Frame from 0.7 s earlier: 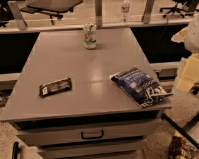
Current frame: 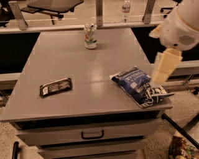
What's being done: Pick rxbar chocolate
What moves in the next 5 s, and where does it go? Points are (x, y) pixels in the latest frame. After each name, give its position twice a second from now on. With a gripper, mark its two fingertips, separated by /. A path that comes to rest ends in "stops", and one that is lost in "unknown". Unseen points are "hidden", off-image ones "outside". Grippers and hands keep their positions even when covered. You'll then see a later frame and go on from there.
robot gripper: (155, 85)/(150, 35) (124, 82)/(119, 39) (93, 79)/(88, 42) (70, 79)/(66, 47) (67, 84)/(64, 52) (65, 89)/(62, 56) (64, 92)/(59, 58) (61, 95)/(56, 62) (58, 95)/(54, 69) (56, 95)/(53, 75) (54, 90)/(53, 80)

